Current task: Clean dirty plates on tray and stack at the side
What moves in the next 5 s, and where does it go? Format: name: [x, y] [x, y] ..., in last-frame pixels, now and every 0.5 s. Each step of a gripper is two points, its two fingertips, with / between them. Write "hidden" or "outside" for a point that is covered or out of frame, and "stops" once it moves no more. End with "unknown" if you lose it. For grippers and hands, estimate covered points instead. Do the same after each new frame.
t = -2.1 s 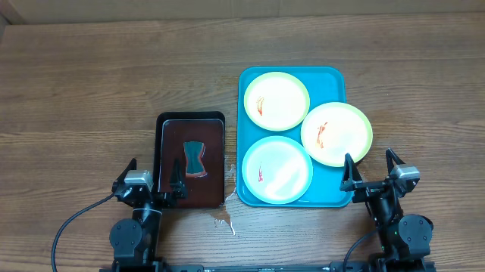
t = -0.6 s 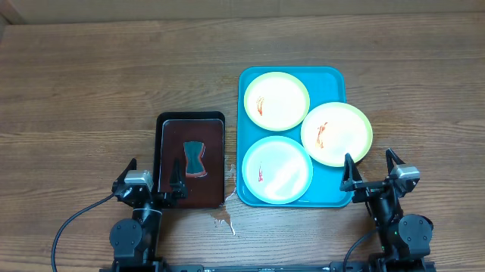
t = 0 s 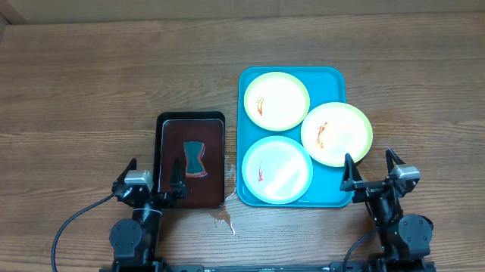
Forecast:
green and red sponge: [195, 159] [195, 159] [195, 159] [195, 159] [195, 159] [195, 159] [195, 159] [195, 159] [193, 155] [185, 147] [189, 144]
robot's left gripper: [135, 161]/[174, 159] [135, 161]/[174, 159] [134, 155]/[174, 155] [126, 144]/[171, 146] [126, 114]/[172, 114] [154, 139]/[185, 132] [178, 153]/[202, 148] [193, 161]/[194, 161] [192, 156]/[192, 156] [184, 147]/[184, 147] [189, 143]/[190, 143]
robot's right gripper: [348, 155]/[386, 152] [348, 155]/[386, 152] [344, 156]/[382, 150] [346, 158]/[386, 145] [349, 113]/[391, 109] [324, 139]/[360, 145] [319, 153]/[351, 163] [326, 159]/[343, 164] [325, 163]/[338, 167] [307, 169]/[319, 170] [312, 168]/[312, 168]

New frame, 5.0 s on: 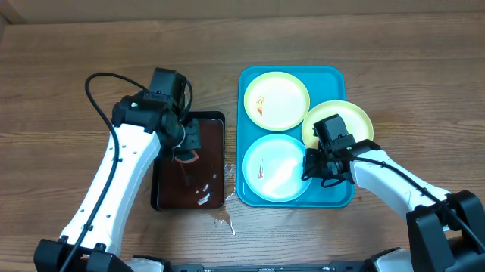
green and red sponge: [186, 145] [225, 135] [241, 144] [256, 152] [265, 158] [256, 160] [262, 161] [266, 165] [256, 157] stops
robot's left gripper: [187, 144]/[188, 144] [253, 131]/[253, 131] [263, 160]/[263, 160] [257, 154]/[257, 154] [277, 160]/[277, 160] [258, 163]/[258, 163] [261, 159]/[261, 159] [268, 165]/[268, 165] [249, 157]/[249, 157] [271, 164]/[271, 164] [250, 155]/[250, 155]

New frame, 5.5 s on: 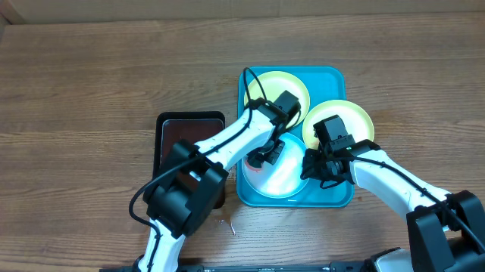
green and red sponge: [260, 157] [261, 164] [260, 154] [259, 154] [261, 162] [256, 152] [256, 151] [257, 151] [261, 148] [259, 159] [242, 142]
robot's left gripper: [259, 157]/[259, 157] [261, 168]/[261, 168] [255, 146]/[255, 146] [267, 154]/[267, 154] [264, 167]/[264, 167] [256, 149]/[256, 149] [272, 168]/[273, 168] [251, 150]/[251, 150] [271, 144]/[271, 145] [266, 162]/[266, 162] [249, 144]/[249, 144]

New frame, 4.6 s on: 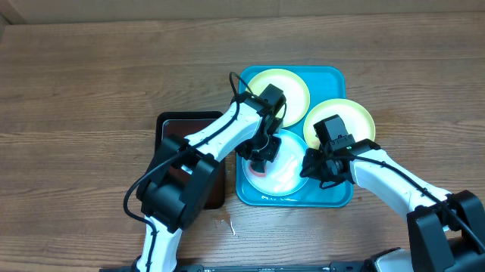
green and red sponge: [259, 161] [238, 137] [189, 146] [194, 168] [193, 166] hidden hidden hidden hidden hidden hidden
light blue plate: [276, 162] [277, 164] [277, 164] [277, 164] [284, 147] [249, 147] [214, 147] [199, 145] [198, 141] stops
robot's left gripper: [262, 162]/[262, 162] [238, 135]/[238, 135] [187, 145]/[187, 145] [183, 169]/[200, 166] [148, 141]/[186, 127] [104, 138]/[143, 115] [100, 145]/[140, 121] stops
robot's right gripper: [312, 172]/[312, 172] [313, 174]/[313, 174] [313, 173]/[313, 173] [313, 174]/[313, 174] [323, 150]/[323, 150] [264, 127]/[264, 127] [242, 139]/[242, 139] [241, 136]/[241, 136] [231, 136]/[231, 136] stops

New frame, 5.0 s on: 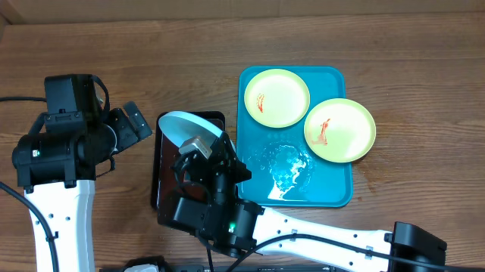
light blue plate: [196, 138] [222, 125] [396, 63] [434, 138] [402, 143] stops
yellow-green plate: [339, 131] [339, 131] [339, 131] [339, 131] [339, 131] [339, 131] [339, 131] [340, 126] [316, 138] [283, 163] [286, 167]
robot's left gripper: [100, 145]/[140, 121] [100, 145]/[140, 121] [100, 145]/[140, 121] [100, 145]/[140, 121] [100, 145]/[140, 121] [100, 145]/[140, 121] [100, 145]/[140, 121] [100, 145]/[140, 121] [100, 145]/[140, 121] [110, 142]/[147, 117] [154, 151]/[184, 141]
robot's right gripper: [231, 136]/[231, 136] [264, 117]/[264, 117] [438, 100]/[438, 100] [456, 167]/[456, 167] [410, 157]/[426, 173] [373, 111]/[396, 122] [370, 131]/[381, 135] [372, 143]/[372, 143] [349, 137]/[349, 137] [319, 168]/[324, 169] [313, 137]/[351, 143]

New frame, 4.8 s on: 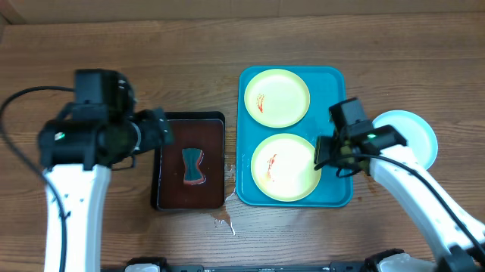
green and red sponge: [193, 166] [192, 167] [190, 167] [186, 160] [180, 147] [187, 138] [216, 135] [262, 156] [271, 159] stops
robot's left gripper: [134, 141]/[168, 127] [181, 164]/[200, 160] [196, 168]/[197, 168] [180, 151]/[180, 151] [176, 146]/[176, 146] [180, 133]/[181, 133] [227, 121]/[227, 121] [291, 154]/[291, 154] [261, 151]/[261, 151] [270, 157]/[271, 158] [267, 149]/[282, 156]
robot's right gripper: [318, 156]/[338, 159] [316, 144]/[344, 148] [323, 150]/[337, 152] [339, 154]/[352, 158] [333, 160]/[346, 164] [321, 169]/[329, 171] [320, 172]/[321, 173] stops

